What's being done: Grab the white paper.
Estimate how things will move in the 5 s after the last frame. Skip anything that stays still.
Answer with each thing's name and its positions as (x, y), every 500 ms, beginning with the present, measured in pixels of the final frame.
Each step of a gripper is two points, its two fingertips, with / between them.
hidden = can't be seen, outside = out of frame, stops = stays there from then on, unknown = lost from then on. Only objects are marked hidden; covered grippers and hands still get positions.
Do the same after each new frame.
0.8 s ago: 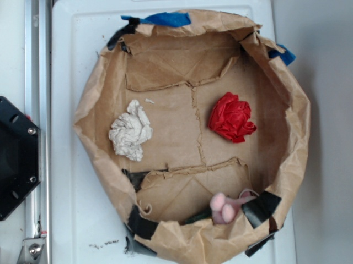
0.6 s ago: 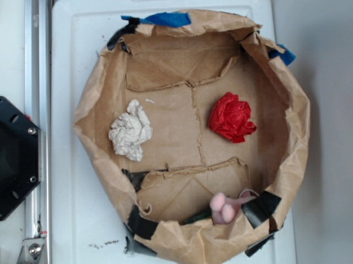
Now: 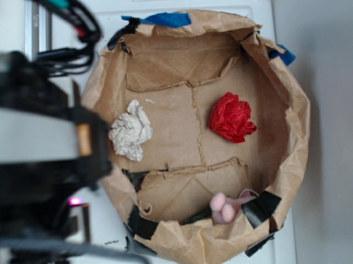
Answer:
crumpled white paper: (131, 131) (131, 131) (131, 131) (131, 131) (131, 131) (131, 131) (131, 131) (131, 131) (131, 131) (144, 123) (156, 116)
robot's right gripper: (70, 116)/(76, 207) (135, 91)/(134, 159) (144, 74)/(145, 139) (151, 87)/(154, 145) (146, 92)/(150, 147) (146, 97)/(149, 147) (128, 108)/(127, 157) (127, 108)/(126, 156) (133, 111)/(134, 153) (137, 114)/(138, 146) (150, 85)/(161, 126)

